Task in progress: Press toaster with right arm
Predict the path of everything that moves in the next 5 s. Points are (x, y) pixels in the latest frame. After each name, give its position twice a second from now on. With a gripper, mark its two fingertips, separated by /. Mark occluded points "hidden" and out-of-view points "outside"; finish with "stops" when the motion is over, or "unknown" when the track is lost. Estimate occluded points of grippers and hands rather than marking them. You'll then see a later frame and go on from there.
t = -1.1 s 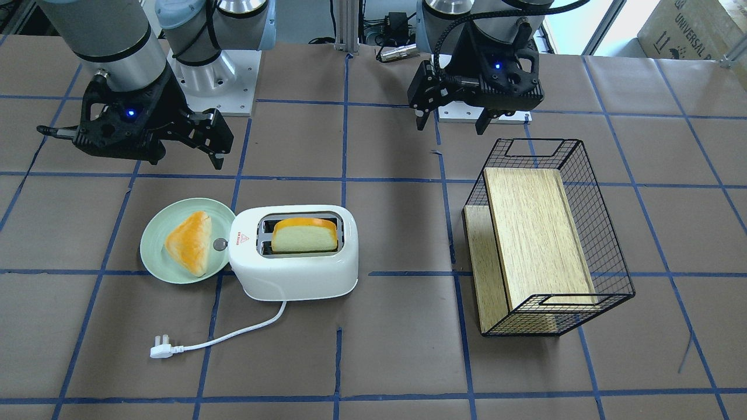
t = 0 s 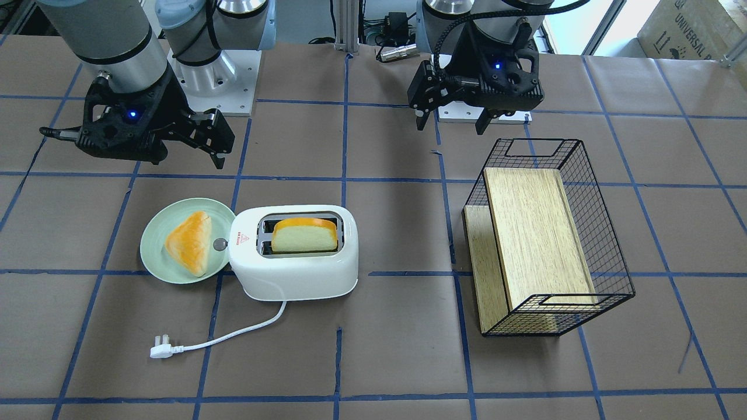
left gripper: (153, 163)/(158, 163) (161, 174)/(166, 173) (170, 184)/(175, 184) (179, 195)/(183, 194) (189, 212)/(194, 210) (200, 228)/(205, 227) (208, 242)/(213, 241) (209, 250)/(214, 248) (211, 258)/(215, 256) stops

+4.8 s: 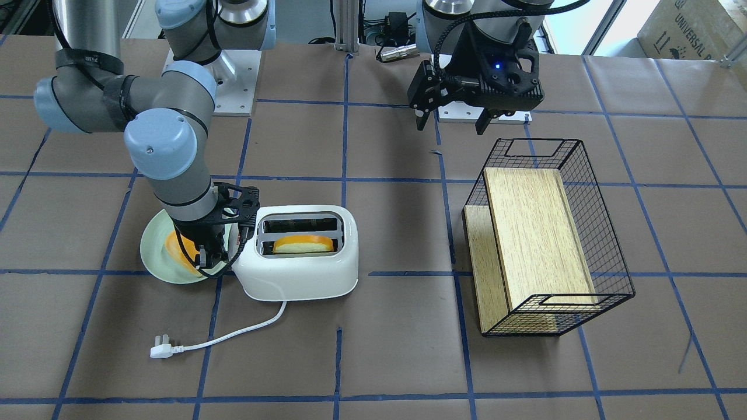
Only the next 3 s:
left gripper: (212, 264)/(217, 261) (208, 255)/(213, 253) (203, 245)/(208, 243) (192, 221)/(198, 220) (182, 203)/(187, 202) (171, 187)/(176, 186) (161, 170)/(166, 170)

